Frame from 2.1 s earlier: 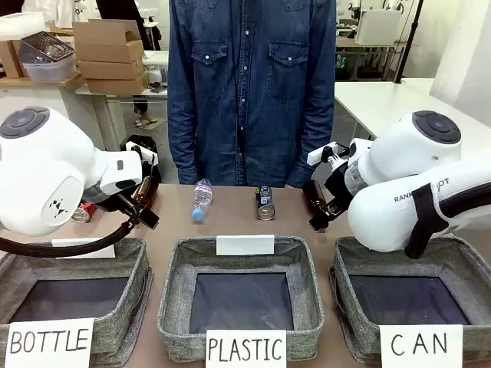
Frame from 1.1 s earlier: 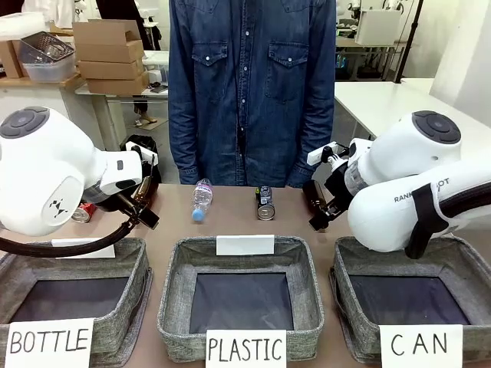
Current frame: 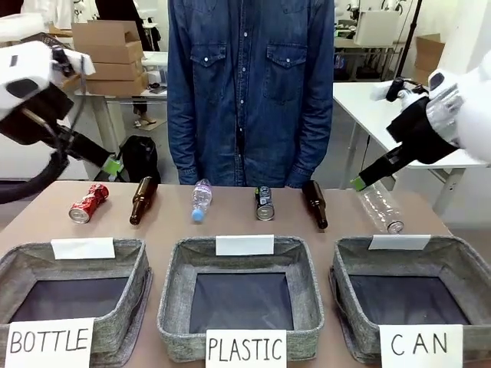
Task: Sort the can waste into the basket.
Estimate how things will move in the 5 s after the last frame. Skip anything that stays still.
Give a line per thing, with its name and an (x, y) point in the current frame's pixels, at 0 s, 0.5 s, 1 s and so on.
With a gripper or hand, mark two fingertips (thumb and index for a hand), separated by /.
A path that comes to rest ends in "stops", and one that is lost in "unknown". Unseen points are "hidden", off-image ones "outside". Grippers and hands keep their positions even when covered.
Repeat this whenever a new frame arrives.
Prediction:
small plastic bottle with blue cap: (202, 199) (202, 199) (202, 199) (202, 199) (202, 199) (217, 193) (231, 151) (245, 108) (227, 249) (211, 299) (210, 297)
hand on the left: outside outside outside (215, 180)/(207, 189) (216, 199)/(203, 200) (226, 179)/(211, 200) (228, 138)/(236, 161) (229, 97)/(260, 123) (244, 222)/(229, 247) (240, 247)/(225, 270) (223, 186)/(216, 196)
robot's left gripper: (113, 170)/(85, 155) (49, 150)/(60, 164) (53, 139)/(73, 167) (46, 137)/(67, 167) (40, 142)/(38, 159) (69, 161)/(38, 157) (73, 159)/(41, 155) (95, 175)/(68, 172) (103, 198)/(77, 196) (107, 202)/(82, 201) (104, 205)/(86, 204)
robot's right gripper: (381, 171)/(355, 184) (395, 168)/(398, 158) (397, 163)/(419, 132) (400, 166)/(423, 134) stops

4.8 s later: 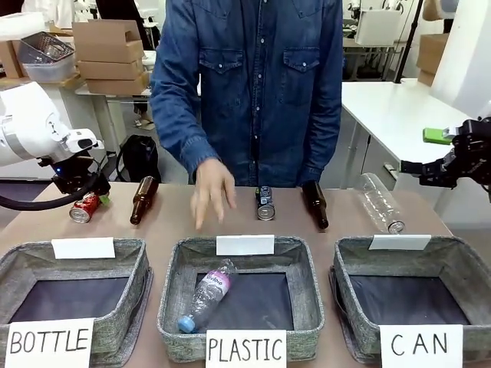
crushed red can: (90, 202) (90, 203) (90, 203) (66, 176) (35, 219) (35, 221) (152, 201) (357, 276) (389, 268) (422, 261) (405, 271)
large clear plastic bottle: (380, 203) (380, 203) (380, 203) (380, 203) (380, 203) (380, 203) (380, 203) (382, 204) (326, 158) (270, 113) (258, 103)
hand on the left: (233, 207)/(221, 221) (211, 169)/(208, 175) (199, 186)/(195, 194) outside outside outside outside outside outside outside outside
hand on the right: outside outside outside outside outside (291, 189)/(295, 198) (352, 164)/(368, 176) (363, 192)/(380, 198) (320, 153)/(319, 165) (277, 114)/(258, 132) (268, 105)/(246, 125)
robot's left gripper: (100, 205)/(93, 205) (96, 206)/(95, 206) (100, 205)/(89, 205) (78, 183)/(69, 178) (39, 230)/(48, 216) (40, 232)/(48, 219) (139, 214)/(148, 198) (342, 294)/(360, 274) (418, 280)/(435, 266) (422, 270)/(433, 257) (425, 275)/(441, 256)
robot's right gripper: (401, 165)/(423, 134) (401, 165)/(423, 134) (400, 165)/(423, 134) (401, 165)/(423, 133) (401, 165)/(423, 133) (401, 165)/(423, 133) (409, 167)/(429, 135) outside outside outside outside

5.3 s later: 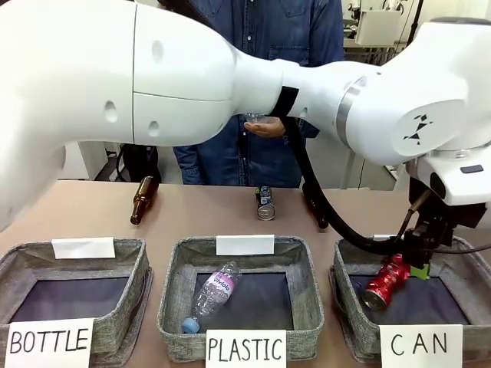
small plastic bottle with blue cap: (211, 297) (211, 297) (211, 297) (211, 297) (211, 297) (211, 293) (213, 285) (214, 289) stops
large clear plastic bottle: (257, 103) hidden hidden hidden (246, 174) (232, 288) (242, 299) stops
hand on the right: (268, 104)/(245, 124) (270, 105)/(250, 127) (272, 106)/(257, 130) (265, 116)/(257, 153) (254, 149)/(253, 191) (236, 259)/(244, 276) (250, 246)/(267, 261) (271, 167)/(274, 178) (286, 189)/(291, 198) outside outside
robot's left gripper: (420, 274)/(444, 246) (392, 267)/(422, 239) (245, 206)/(266, 167) (28, 205)/(44, 176) (2, 183)/outside outside stops
robot's right gripper: outside outside outside (422, 183)/(446, 159) (408, 179)/(433, 148) (409, 177)/(435, 147) (409, 177)/(435, 147) (407, 180)/(430, 151) (374, 185)/(350, 179) (364, 177)/(338, 169) (307, 173)/(281, 163)

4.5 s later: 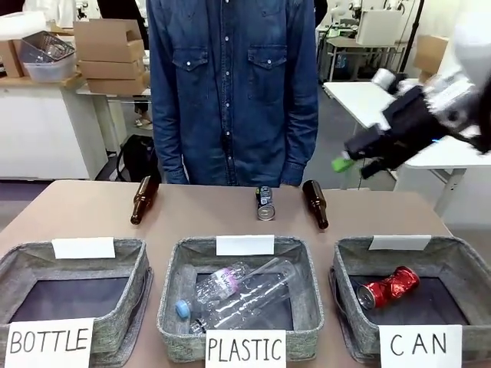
brown glass bottle: (144, 199) (144, 199) (144, 199) (164, 178) (204, 117) (228, 57) (207, 83) (135, 175) (66, 278) (52, 295) (51, 295)
black and lime Pepsi can: (265, 203) (265, 203) (265, 203) (265, 203) (265, 203) (265, 203) (265, 203) (265, 203) (265, 203) (266, 204) (289, 191)
hand on the left: outside outside (188, 191)/(174, 195) (174, 177)/(154, 186) (207, 106)/(205, 121) (217, 48)/(248, 52) (200, 71)/(225, 84) (142, 157)/(139, 188) (85, 268)/(58, 297) (131, 210)/(118, 230) (185, 177)/(178, 186)
robot's right gripper: (364, 177)/(338, 169) (307, 173)/(281, 163) (281, 195)/(255, 187) (294, 184)/(268, 175) (283, 195)/(257, 188) (276, 203)/(249, 198) (297, 201)/(270, 193) (282, 206)/(256, 196) (262, 212)/(260, 212) (266, 211)/(262, 211) (283, 199)/(271, 198)

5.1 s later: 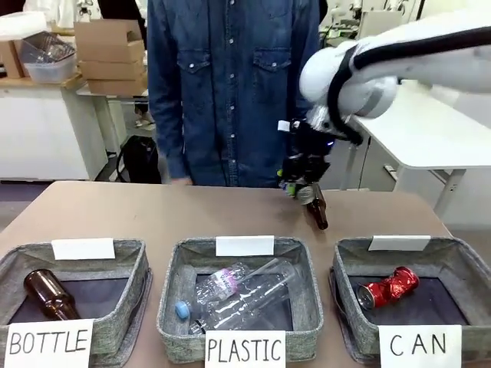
black and lime Pepsi can: (296, 186) (414, 222) (409, 261) (404, 300) (402, 314) stops
brown glass bottle: (315, 202) (315, 202) (315, 202) (315, 202) (313, 203) (285, 174) (252, 101) (247, 72) (245, 74) (176, 102) (104, 252)
hand on the left: (190, 183)/(184, 191) outside outside outside outside outside outside (226, 76)/(222, 103) (234, 66)/(244, 93) (191, 97)/(187, 128) (124, 245)/(97, 267)
hand on the right: outside outside outside (284, 166)/(281, 175) (292, 184)/(300, 191) (278, 165)/(284, 180) (259, 91)/(247, 106) (260, 66)/(245, 75) (266, 70)/(245, 92) (276, 159)/(274, 169) (294, 185)/(298, 190)
robot's right gripper: (298, 195)/(287, 194) (418, 232)/(420, 235) (427, 266)/(433, 273) (422, 260)/(428, 271) (421, 253)/(429, 265) (417, 212)/(442, 193) (412, 176)/(430, 137) (412, 182)/(432, 144) stops

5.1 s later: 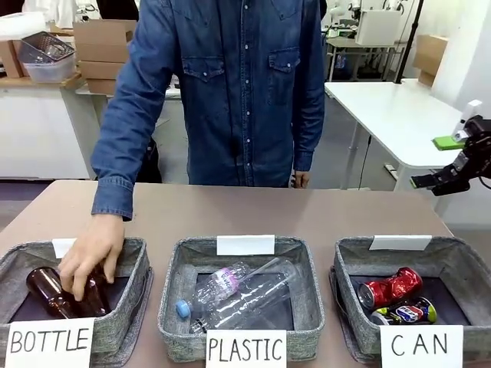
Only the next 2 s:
hand on the left: (110, 281)/(78, 299) (143, 183)/(135, 198) (196, 156)/(193, 164) outside outside
hand on the right: (298, 186)/(302, 191) (292, 187)/(297, 194) outside (280, 187)/(285, 196) (283, 188)/(288, 197)
robot's left gripper: outside outside (38, 152)/(43, 174) (56, 152)/(65, 178) (56, 150)/(64, 175)

